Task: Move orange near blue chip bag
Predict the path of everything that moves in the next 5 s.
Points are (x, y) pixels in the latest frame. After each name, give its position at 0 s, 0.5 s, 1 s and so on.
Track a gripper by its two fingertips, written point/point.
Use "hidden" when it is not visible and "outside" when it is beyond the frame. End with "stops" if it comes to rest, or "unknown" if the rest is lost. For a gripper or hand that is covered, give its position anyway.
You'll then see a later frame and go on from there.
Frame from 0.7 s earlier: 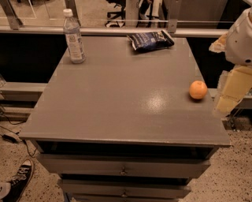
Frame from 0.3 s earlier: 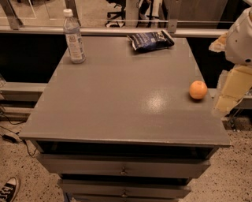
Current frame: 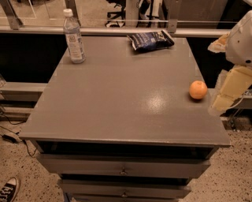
orange: (198, 90) (198, 90) (198, 90) (198, 90) (198, 90) (198, 90) (198, 81) (199, 72) (191, 68) (179, 59) (170, 48)
robot gripper: (213, 112)/(209, 49) (196, 107)/(200, 54) (190, 105)/(198, 58) (189, 104)/(201, 62) (188, 102)/(198, 72) (187, 98)/(193, 81) (188, 88)/(192, 74) (188, 79)/(193, 65) (180, 75)/(185, 60) (169, 65)/(174, 51) (161, 54)/(166, 42)

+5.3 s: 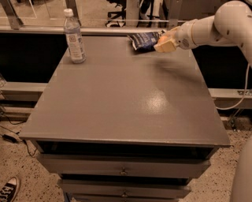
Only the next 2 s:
orange: (165, 43) (160, 45) (157, 47) (156, 47) (154, 49)
robot gripper: (156, 48)/(161, 37) (151, 50)/(157, 39) (148, 50)/(154, 40) (147, 52)/(156, 38) (144, 59)/(162, 32)

